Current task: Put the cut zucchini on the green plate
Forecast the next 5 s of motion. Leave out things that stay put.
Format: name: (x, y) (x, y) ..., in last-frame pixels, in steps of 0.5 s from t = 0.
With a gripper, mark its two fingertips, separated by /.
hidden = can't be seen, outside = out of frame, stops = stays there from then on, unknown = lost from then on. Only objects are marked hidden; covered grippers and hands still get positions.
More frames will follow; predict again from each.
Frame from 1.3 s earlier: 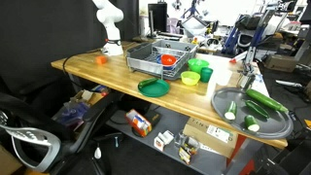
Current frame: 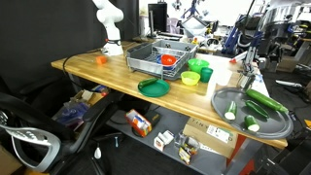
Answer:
short cut zucchini piece: (252, 123) (252, 123) (252, 123) (252, 123) (252, 123) (252, 123) (252, 123) (253, 123) (258, 122) (257, 122) (241, 105)
gripper: (271, 72)/(262, 69) (268, 74)/(259, 71) (257, 99)/(244, 98) (260, 107)/(244, 105) (264, 113)/(246, 110) (270, 120)/(249, 117) (266, 123)/(245, 121) (260, 123)/(243, 122) (257, 122)/(248, 121) (257, 122)/(248, 121) (247, 106)/(239, 105)

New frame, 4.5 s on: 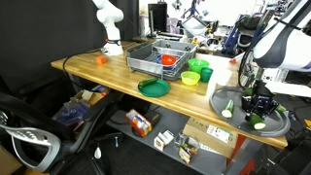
short cut zucchini piece: (257, 122) (240, 104) (224, 86) (209, 76) (205, 74) (190, 69) (173, 69) (165, 76) (162, 83) (162, 87) (161, 89)
gripper: (256, 121)/(248, 120) (246, 104)/(238, 104) (223, 85)/(218, 85) (204, 76)/(201, 76) (203, 76)/(200, 77) (188, 68)/(185, 70) (169, 68)/(168, 71) (160, 75)/(160, 79) (158, 84)/(159, 87) (158, 85)/(160, 89) (155, 74)/(157, 81)

